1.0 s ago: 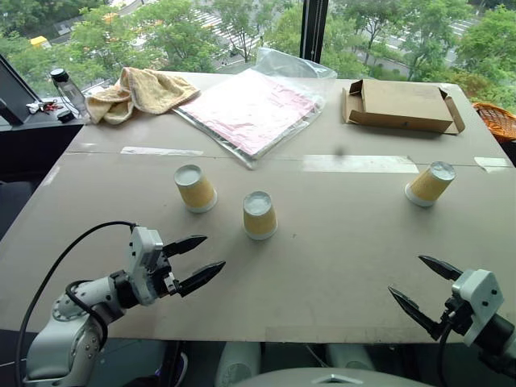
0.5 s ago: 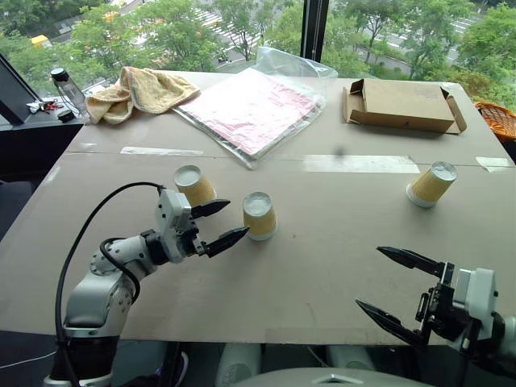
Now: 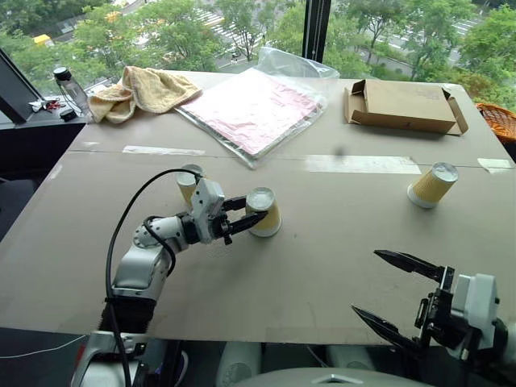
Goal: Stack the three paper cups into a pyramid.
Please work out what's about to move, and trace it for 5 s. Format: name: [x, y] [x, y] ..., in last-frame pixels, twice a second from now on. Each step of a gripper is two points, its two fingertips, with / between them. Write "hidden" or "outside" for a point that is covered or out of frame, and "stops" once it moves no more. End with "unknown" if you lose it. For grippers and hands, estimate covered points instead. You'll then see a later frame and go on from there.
yellow paper cup: [263, 212] [313, 196] [322, 205] [324, 207] [324, 207] [324, 207] [324, 207] [324, 207] [325, 207] [326, 207] [329, 207]
yellow paper cup: [196, 189] [196, 189] [196, 189] [192, 195] [204, 198] [227, 202] [256, 206] [281, 210] [289, 210] stops
left gripper: [255, 199]/[268, 212] [306, 181]/[318, 197] [321, 187]/[330, 211] [259, 202]/[273, 225] [227, 208]/[245, 225] [234, 195]/[253, 210] [253, 185]/[272, 200] [286, 188]/[298, 209] [298, 189]/[309, 213] [302, 192]/[314, 218] [306, 189]/[313, 218]
right gripper: [373, 252]/[351, 305] [384, 256]/[354, 303] [403, 246]/[364, 284] [388, 230]/[354, 273] [368, 233]/[342, 280] [364, 238]/[339, 285] [362, 244]/[338, 289] [368, 246]/[339, 289] [370, 245]/[339, 288] [371, 244]/[339, 287] [384, 237]/[349, 274]

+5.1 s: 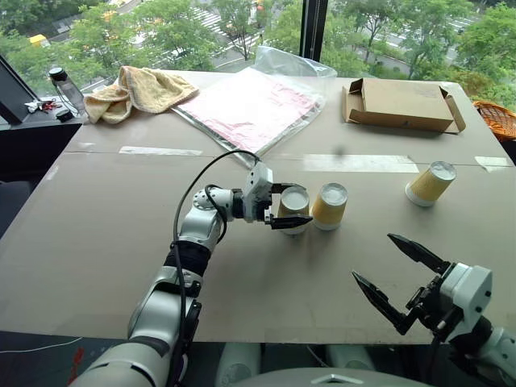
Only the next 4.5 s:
yellow paper cup: [330, 206] [331, 207] [336, 205] [339, 204] stops
yellow paper cup: [293, 211] [293, 213] [301, 213] [306, 213] stops
yellow paper cup: [431, 185] [431, 185] [431, 185] [431, 185] [434, 184] [438, 184] [367, 158] [335, 181] [336, 182] [339, 183]
left gripper: [306, 188]/[313, 218] [281, 193]/[290, 223] [287, 209]/[293, 224] [278, 206]/[284, 222] [272, 198]/[281, 227] [280, 194]/[289, 232] [240, 204]/[252, 235] [230, 210]/[239, 242] [225, 198]/[235, 226] [220, 188]/[233, 210]
right gripper: [387, 235]/[352, 271] [436, 189]/[394, 213] [432, 193]/[392, 218] [450, 191]/[409, 210] [459, 181]/[423, 191] [454, 168]/[429, 171] [385, 134]/[355, 152] [343, 156]/[320, 181] [379, 161]/[354, 189] [417, 168]/[389, 198]

